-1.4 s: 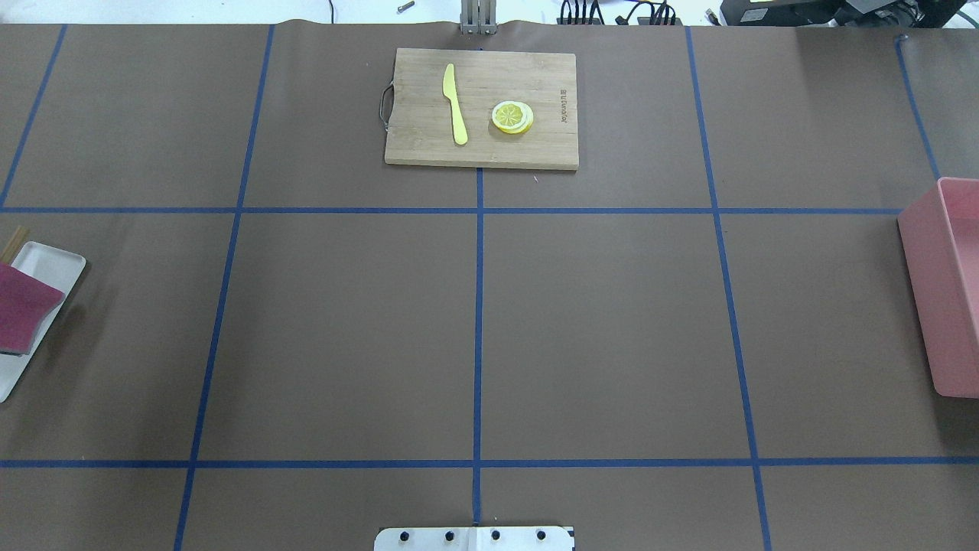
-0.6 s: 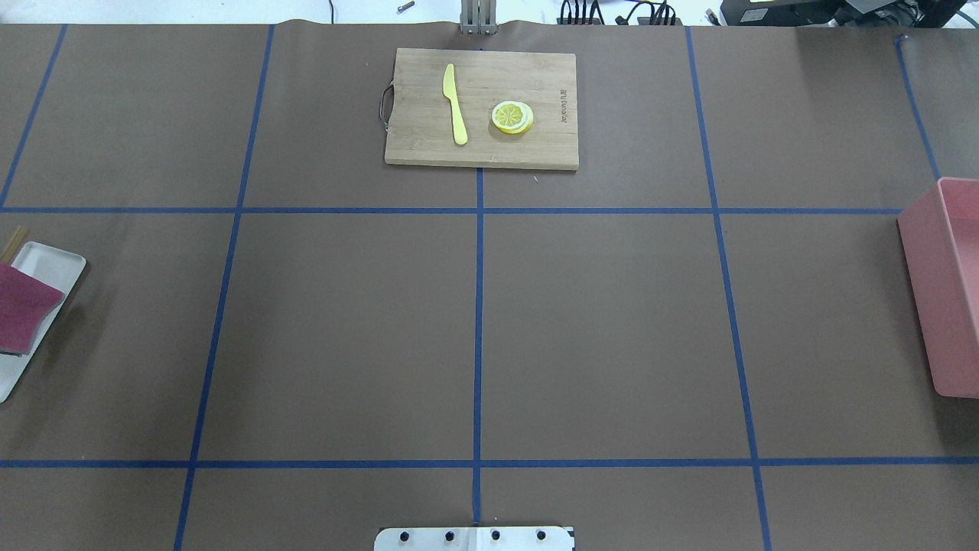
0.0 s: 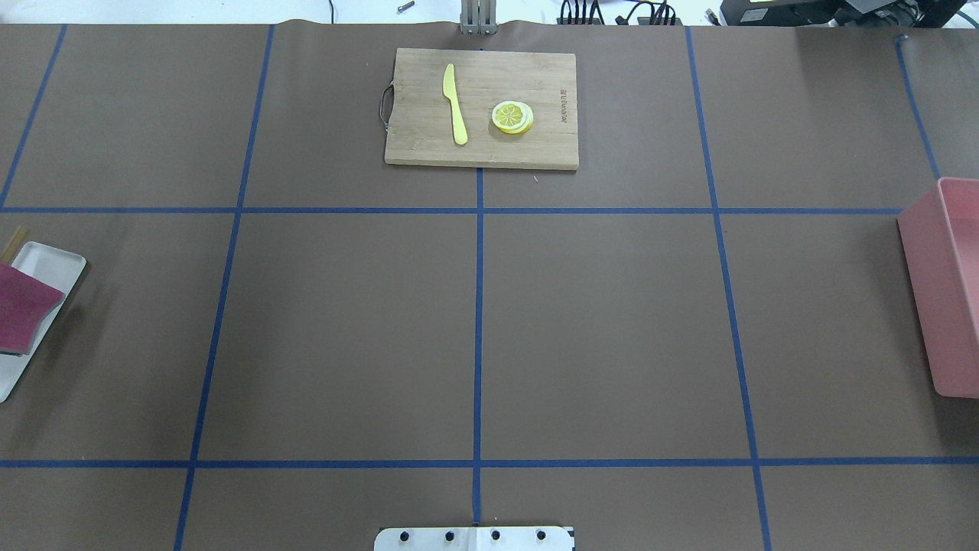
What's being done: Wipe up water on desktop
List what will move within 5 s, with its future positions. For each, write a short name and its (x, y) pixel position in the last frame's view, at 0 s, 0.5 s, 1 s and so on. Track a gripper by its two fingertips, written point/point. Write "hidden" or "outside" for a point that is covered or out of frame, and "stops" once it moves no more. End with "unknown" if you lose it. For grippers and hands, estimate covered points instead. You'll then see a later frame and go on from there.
pink cloth: (20, 308) (20, 308) (20, 308) (20, 308) (20, 308) (20, 308) (20, 308) (19, 300) (17, 264) (15, 228) (68, 165)
robot's left gripper: outside outside outside outside outside outside outside outside outside outside (3, 117)/(5, 117)
robot's right gripper: outside outside outside outside outside outside outside outside outside outside (974, 165)/outside

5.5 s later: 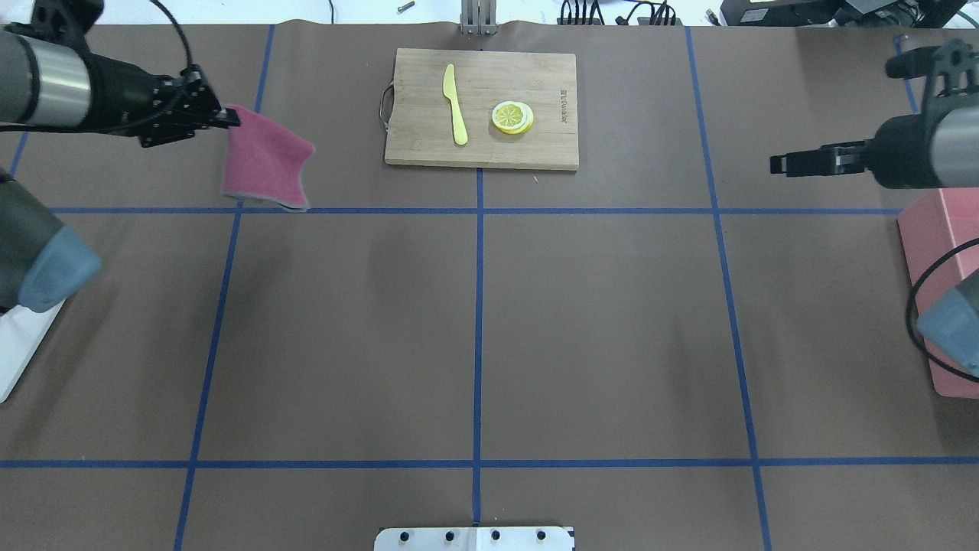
pink cloth: (266, 159) (400, 167) (481, 181) (511, 204) (511, 218) (507, 231) (506, 234) (508, 234) (508, 237) (523, 278) (520, 256)
robot's left gripper: (222, 119)/(224, 118) (375, 129)/(376, 127) (454, 144)/(455, 142) (491, 170)/(492, 168) (494, 185)/(495, 183) (490, 200)/(491, 198) (488, 203)/(489, 201) (491, 202)/(492, 200) (488, 203)/(489, 201) (434, 221)/(452, 197) (326, 219)/(377, 178)
robot's right gripper: (773, 165)/(823, 158) (617, 197)/(670, 179) (522, 251)/(581, 223) (513, 262)/(568, 226) (514, 264)/(563, 231) (518, 258)/(551, 236) (517, 261)/(549, 240) (522, 262)/(548, 245) (535, 256)/(541, 251) (537, 247)/(539, 246) (549, 216)/(551, 215)

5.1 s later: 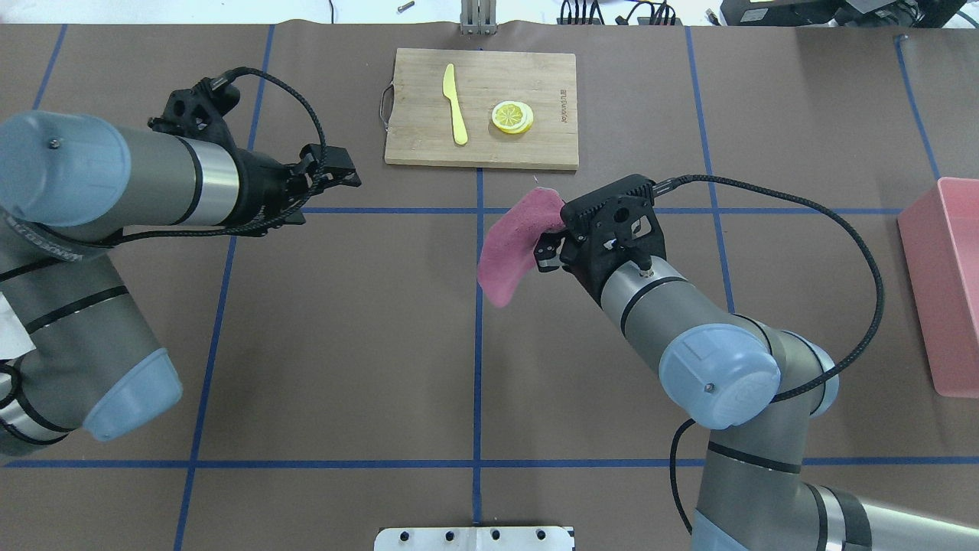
pink cloth: (517, 245) (543, 210) (553, 213) (594, 230) (645, 237) (689, 230) (689, 221) (629, 223) (524, 228) (505, 239) (550, 267)
robot's left gripper: (305, 216)/(357, 180) (148, 184)/(209, 179) outside outside outside outside outside outside stops
robot's right gripper: (553, 208)/(555, 207) (575, 170)/(577, 169) (583, 172)/(585, 172) (636, 199)/(638, 199) (690, 212)/(692, 211) (754, 204)/(756, 203) (753, 184)/(755, 184) (672, 194)/(674, 194) (569, 219)/(570, 220) (536, 241)/(538, 242) (621, 294)/(622, 294)

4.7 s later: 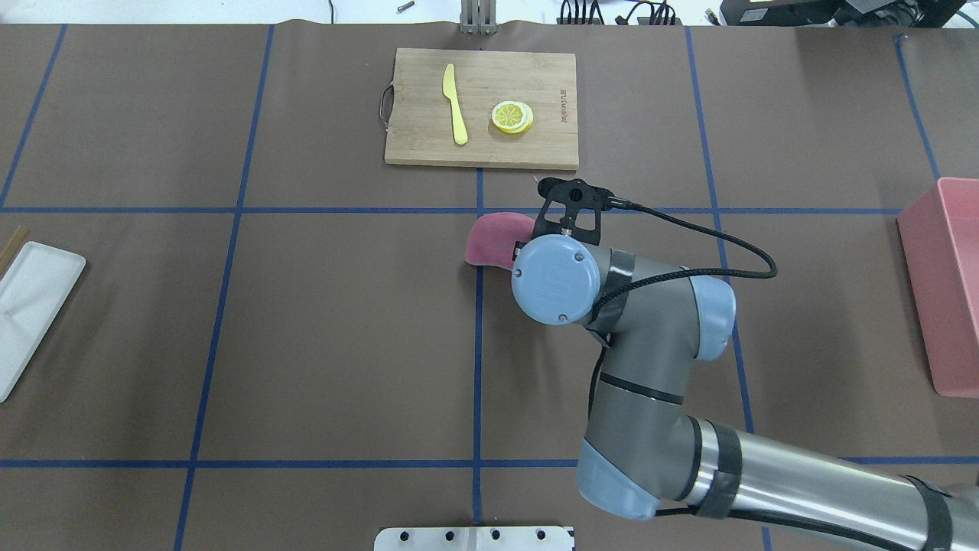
pink cloth: (506, 243) (573, 279) (639, 315) (645, 310) (592, 298) (503, 303) (506, 304) (596, 290) (677, 277) (630, 277) (525, 272)
robot's right gripper: (560, 259)/(561, 259) (650, 304)/(652, 304) (731, 325)/(733, 325) (753, 298)/(755, 298) (639, 277)/(641, 277) (516, 308)/(517, 308) (560, 313)/(562, 313) (674, 283)/(676, 283) (740, 268)/(742, 268) (652, 296)/(653, 296) (534, 298)/(535, 298)

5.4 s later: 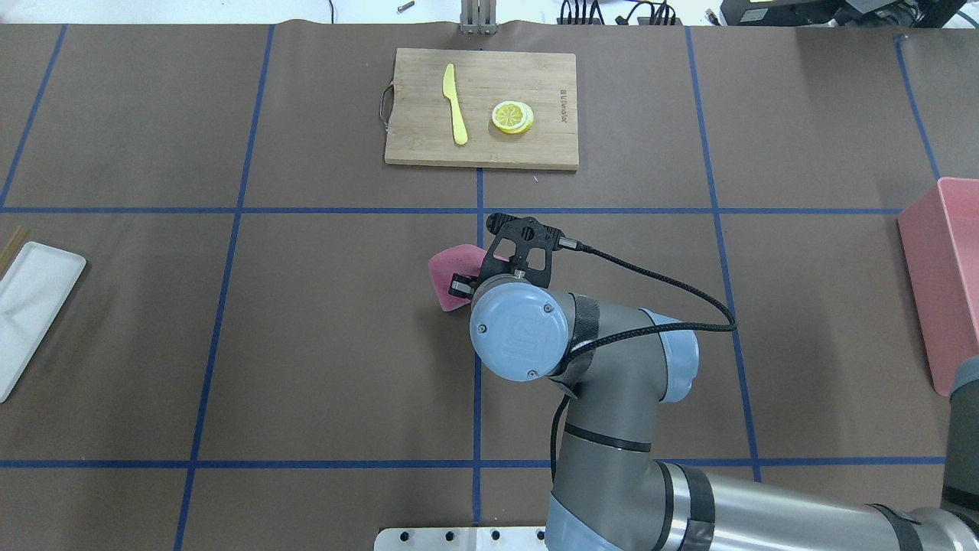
pink cloth: (465, 277) (535, 236) (676, 194) (812, 167) hidden hidden hidden hidden hidden hidden hidden
robot's right gripper: (495, 289)/(496, 290) (561, 251)/(563, 252) (718, 200)/(720, 200) (908, 174)/(911, 174) outside outside outside outside outside outside outside

